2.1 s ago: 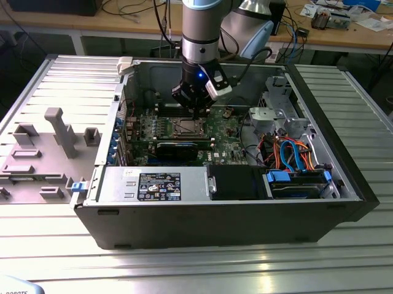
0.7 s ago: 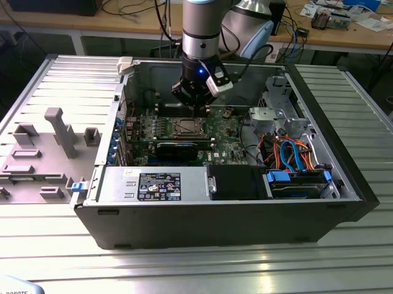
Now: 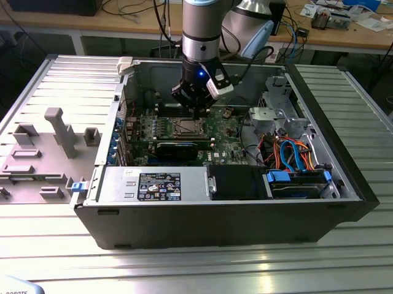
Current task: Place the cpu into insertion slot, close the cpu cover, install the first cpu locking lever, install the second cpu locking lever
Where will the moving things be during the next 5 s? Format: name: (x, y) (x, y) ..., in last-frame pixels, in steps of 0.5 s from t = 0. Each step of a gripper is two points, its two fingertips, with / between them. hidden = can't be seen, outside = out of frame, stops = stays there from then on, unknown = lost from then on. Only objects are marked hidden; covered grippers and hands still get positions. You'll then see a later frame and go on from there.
gripper: (196, 119)/(196, 119) (196, 119)/(196, 119) (196, 119)/(196, 119) (196, 119)/(196, 119) (196, 120)/(196, 120) (196, 124)/(196, 124) (195, 122)/(195, 122) (195, 121)/(195, 121) (195, 123)/(195, 123) (195, 126)/(195, 126) (189, 128)/(189, 128)

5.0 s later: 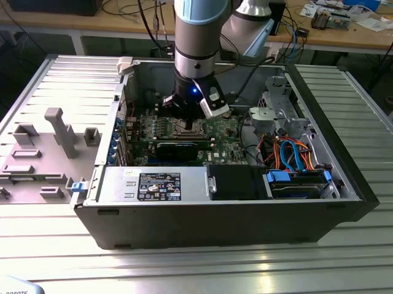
gripper: (189, 128)/(189, 128) (184, 129)/(184, 129) (183, 129)/(182, 129) (181, 130)/(181, 130) (179, 131)/(179, 131) (178, 131)/(178, 131) (178, 132)/(178, 132) (176, 134)/(176, 134) (175, 135)/(175, 135) stops

